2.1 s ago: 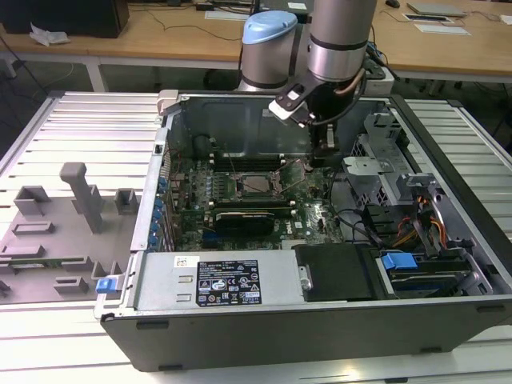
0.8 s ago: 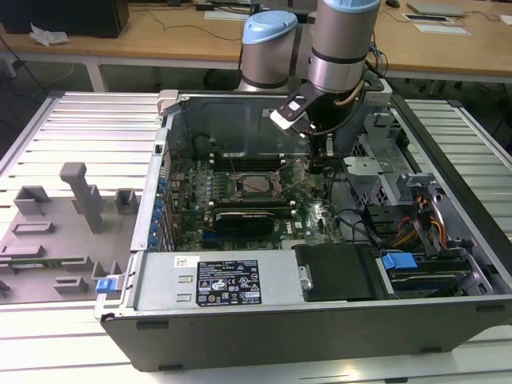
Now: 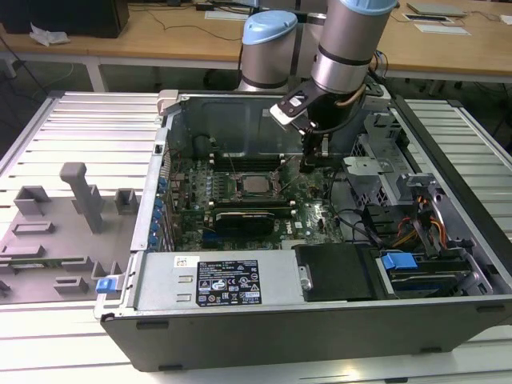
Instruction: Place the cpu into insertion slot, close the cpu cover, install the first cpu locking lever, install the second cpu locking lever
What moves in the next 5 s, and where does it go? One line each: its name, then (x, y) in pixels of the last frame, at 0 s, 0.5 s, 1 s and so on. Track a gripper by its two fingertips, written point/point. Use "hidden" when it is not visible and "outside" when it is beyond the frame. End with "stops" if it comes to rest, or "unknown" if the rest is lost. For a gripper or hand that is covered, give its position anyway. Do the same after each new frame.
metal cpu cover: (287, 174) (280, 176) (272, 179) (265, 181) (258, 184) stops
gripper: (305, 171)/(305, 171) (302, 171)/(302, 171) (297, 171)/(297, 170) (288, 170)/(288, 169) (270, 170)/(270, 169) (264, 171)/(264, 171) (259, 174)/(259, 174) stops

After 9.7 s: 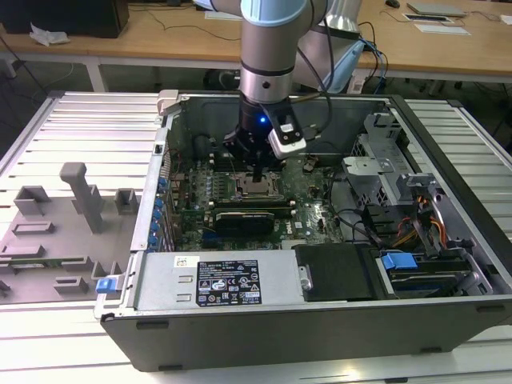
gripper: (257, 179)/(257, 179) (258, 179)/(258, 179) (261, 181)/(260, 181) (253, 182)/(253, 182) (248, 183)/(247, 183) (244, 184)/(243, 184) (243, 185)/(242, 185) (242, 186)/(242, 186) (243, 187)/(243, 187) (244, 187)/(244, 187) (245, 183)/(244, 183)

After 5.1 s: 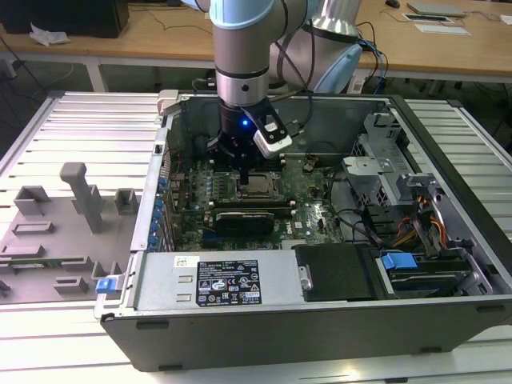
gripper: (245, 182)/(244, 182) (250, 182)/(249, 182) (257, 182)/(257, 182) (258, 178)/(257, 178) (258, 172)/(258, 172) (258, 172)/(258, 172) (259, 172)/(258, 172) (259, 172)/(258, 172) (259, 170)/(259, 170) (259, 164)/(259, 164) (260, 160)/(259, 160)

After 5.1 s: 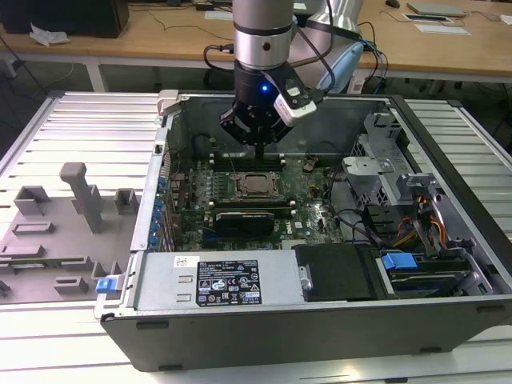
gripper: (259, 160)/(259, 160) (254, 160)/(253, 160) (243, 159)/(243, 160) (235, 159)/(235, 159) (229, 159)/(228, 159) (228, 158)/(227, 158) (225, 155)/(225, 155) (222, 152)/(222, 152) stops

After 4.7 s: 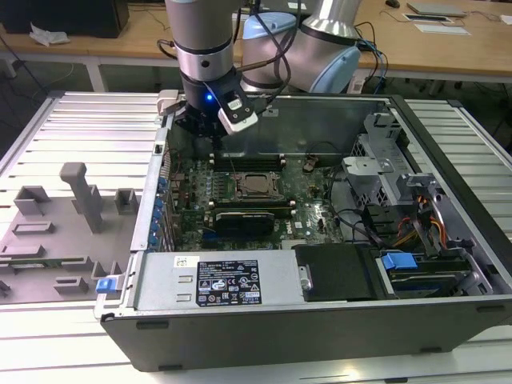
cpu locking lever: (231, 160) (233, 159) (240, 160) (249, 164) (252, 166) stops
gripper: (218, 148)/(218, 148) (224, 149)/(224, 149) (233, 150)/(232, 150) (245, 151)/(244, 151) (257, 153)/(256, 153) (257, 153)/(257, 153) (259, 156)/(259, 156) stops

